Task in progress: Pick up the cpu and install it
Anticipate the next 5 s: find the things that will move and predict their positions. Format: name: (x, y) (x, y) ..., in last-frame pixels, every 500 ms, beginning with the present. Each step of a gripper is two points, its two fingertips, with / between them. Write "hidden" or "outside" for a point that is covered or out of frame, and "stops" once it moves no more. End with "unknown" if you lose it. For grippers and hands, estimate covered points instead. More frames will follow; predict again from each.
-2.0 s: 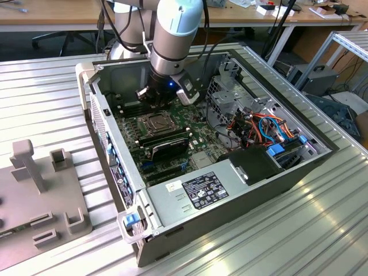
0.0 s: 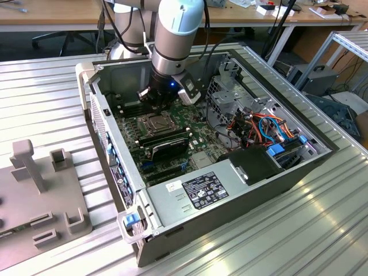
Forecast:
gripper: (157, 111)/(157, 111) (158, 112)/(157, 112) (158, 113)/(158, 113) (158, 113)/(158, 113) (158, 113)/(158, 113) (158, 112)/(158, 112) (159, 111)/(159, 111) (159, 110)/(159, 110) (160, 107)/(159, 107) (160, 104)/(160, 104) (157, 105)/(157, 105)

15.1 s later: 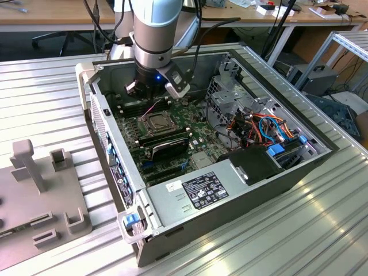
gripper: (150, 103)/(149, 103) (150, 103)/(149, 103) (150, 103)/(150, 103) (150, 104)/(150, 104) (152, 105)/(152, 105) (155, 109)/(154, 109) (155, 111)/(155, 111) stops

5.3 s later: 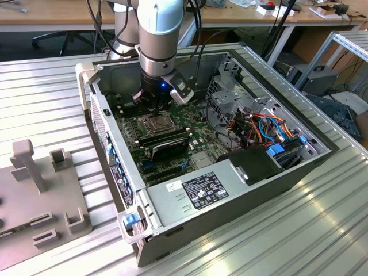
gripper: (155, 113)/(155, 113) (155, 113)/(155, 113) (155, 112)/(155, 112) (155, 111)/(155, 111) (156, 110)/(155, 110) (156, 107)/(156, 107) (155, 107)/(154, 107) (151, 107)/(151, 108) (152, 105)/(152, 105) (152, 104)/(151, 104) (151, 102)/(150, 102)

